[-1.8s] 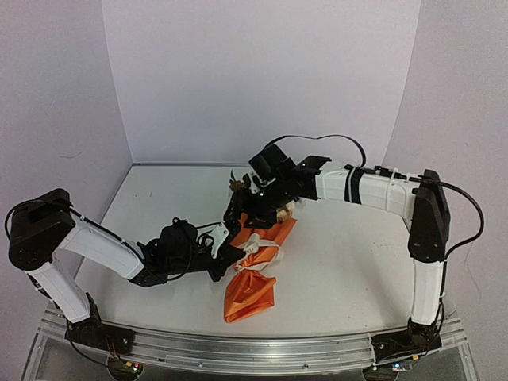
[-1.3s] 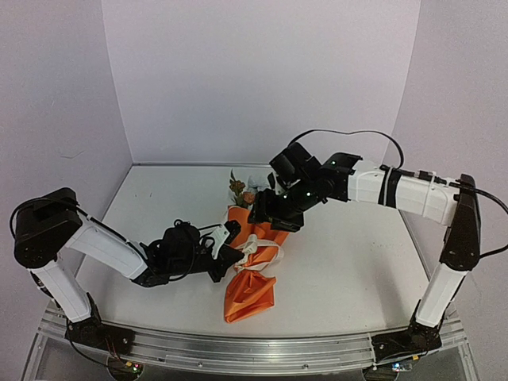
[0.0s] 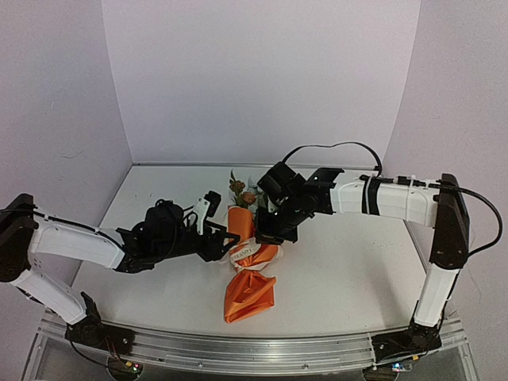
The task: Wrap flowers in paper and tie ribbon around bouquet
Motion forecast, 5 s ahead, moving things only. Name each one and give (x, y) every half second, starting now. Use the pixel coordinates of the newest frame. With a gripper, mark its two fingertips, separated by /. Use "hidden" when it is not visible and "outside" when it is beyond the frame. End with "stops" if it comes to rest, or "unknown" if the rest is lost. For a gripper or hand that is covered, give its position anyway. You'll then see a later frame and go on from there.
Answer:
cream printed ribbon: (240, 252) (227, 251) (227, 251) (227, 251) (228, 250) (231, 248) (241, 258) (248, 263) (250, 268) (249, 272) (249, 272)
left gripper: (240, 237)/(239, 240) (218, 216)/(218, 219) (224, 217)/(224, 219) (228, 216)/(228, 218) (228, 216)/(228, 219) (232, 219)/(232, 222) (273, 268)/(272, 272) (296, 278)/(295, 282) (312, 290)/(311, 293) (300, 262)/(307, 279) (245, 217)/(251, 228)
right gripper: (256, 240)/(259, 242) (257, 240)/(260, 243) (257, 240)/(260, 243) (257, 240)/(260, 243) (255, 239)/(258, 241) (245, 229)/(248, 232) (240, 222)/(243, 225) stops

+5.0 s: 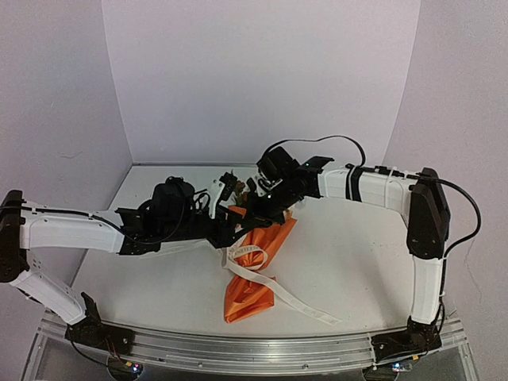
left gripper: (245, 217)/(251, 228) (243, 233)/(242, 237) (244, 235)/(242, 239) (241, 233)/(239, 237) (239, 232)/(239, 236) (236, 230)/(235, 234) (237, 230)/(236, 233) (237, 229)/(236, 233) (237, 231)/(236, 234) (230, 241)/(229, 244) (222, 251)/(222, 255)
right gripper: (240, 225)/(243, 228) (238, 225)/(241, 227) (236, 225)/(239, 228) (234, 228)/(237, 230) (235, 228)/(238, 230) (243, 239)/(249, 244) (247, 271)/(250, 278) (242, 271)/(246, 277) (245, 271)/(248, 275) (253, 267)/(255, 271) (261, 264)/(263, 267)

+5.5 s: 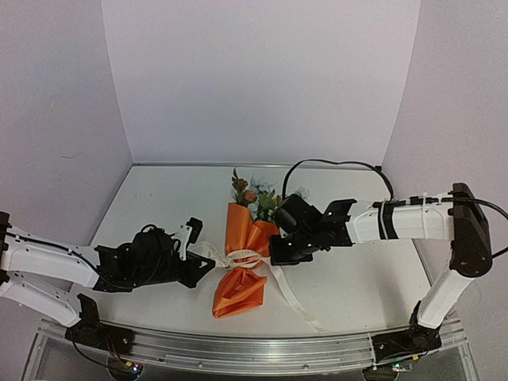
cream printed ribbon: (245, 265) (245, 266) (245, 267) (244, 268) (242, 268) (241, 268) (239, 268) stops
left gripper: (215, 262)/(215, 265) (218, 261)/(218, 264) (221, 260)/(220, 263) (217, 265)/(216, 268) (212, 271)/(211, 275) (198, 253)/(199, 257) (228, 245)/(228, 250) (241, 249)/(240, 253) stops
right gripper: (270, 260)/(271, 264) (264, 264)/(266, 268) (257, 269)/(260, 272) (255, 269)/(257, 273) (253, 268)/(254, 272) (252, 268)/(254, 272) (248, 265)/(250, 268) stops

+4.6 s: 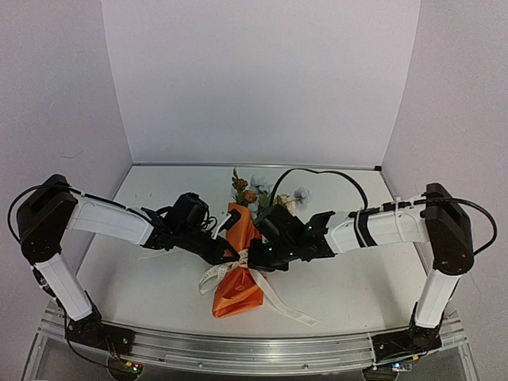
left gripper: (240, 256)/(239, 260) (241, 252)/(241, 255) (242, 253)/(241, 256) (239, 246)/(238, 249) (235, 237)/(234, 241) (234, 238)/(232, 243) (234, 242)/(230, 247) (233, 245)/(228, 251) (233, 246)/(227, 253) (232, 245)/(227, 251) (231, 242)/(230, 245)
right gripper: (248, 264)/(249, 268) (247, 263)/(249, 266) (245, 255)/(246, 259) (242, 253)/(244, 259) (239, 251)/(242, 260) (238, 251)/(242, 260) (238, 251)/(242, 260) (238, 252)/(241, 260) (238, 252)/(241, 260) (239, 253)/(245, 263) (244, 251)/(254, 264)

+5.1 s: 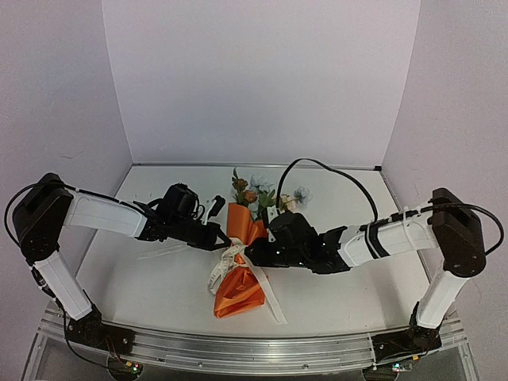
orange-wrapped flower bouquet: (255, 242) (255, 242) (255, 242) (253, 241) (253, 241) (257, 243) (261, 245) (264, 247) (268, 247) stops
cream printed ribbon: (233, 266) (233, 266) (233, 266) (229, 267) (229, 267) (234, 267) (239, 268) (245, 268) (252, 270) (257, 271) (257, 271)
left gripper: (231, 242)/(230, 245) (232, 242)/(231, 245) (232, 242)/(231, 245) (232, 242)/(231, 245) (232, 242)/(231, 245) (232, 243)/(232, 247) (233, 245)/(232, 248) (233, 246)/(233, 249) (242, 248)/(241, 251) (249, 250)/(248, 253) (249, 250)/(248, 253)
right gripper: (244, 251)/(254, 264) (227, 260)/(237, 274) (221, 272)/(231, 283) (218, 271)/(228, 282) (216, 274)/(223, 283) (231, 272)/(237, 279) (247, 270)/(251, 276) (262, 268)/(264, 272) (273, 268)/(276, 273) (275, 269)/(280, 276) (253, 270)/(264, 286)

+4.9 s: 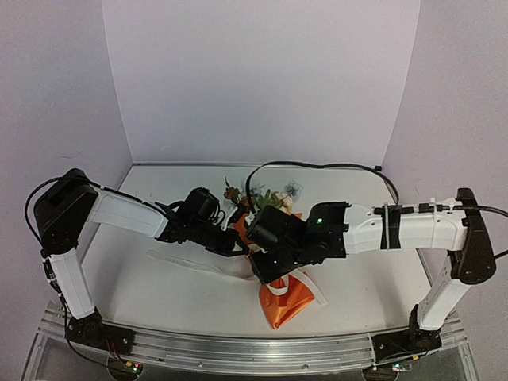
orange-wrapped flower bouquet: (271, 248) (271, 248) (271, 248) (271, 248) (270, 247) (265, 247) stops
cream printed ribbon: (257, 271) (257, 271) (257, 271) (259, 271) (258, 271) (251, 271) (244, 271) (247, 271) stops
left gripper: (249, 250)/(248, 253) (249, 250)/(248, 253) (249, 250)/(248, 253) (249, 250)/(248, 253) (247, 249)/(246, 253) (241, 248)/(240, 251) (235, 247)/(234, 250) (233, 249)/(233, 252) stops
right gripper: (253, 270)/(264, 284) (251, 270)/(266, 293) (257, 273)/(270, 294) (274, 271)/(284, 289) (286, 274)/(293, 288) (282, 275)/(287, 286) (278, 275)/(280, 283) (287, 276)/(293, 292) (283, 274)/(289, 287) (278, 272)/(285, 282) (272, 273)/(279, 281)

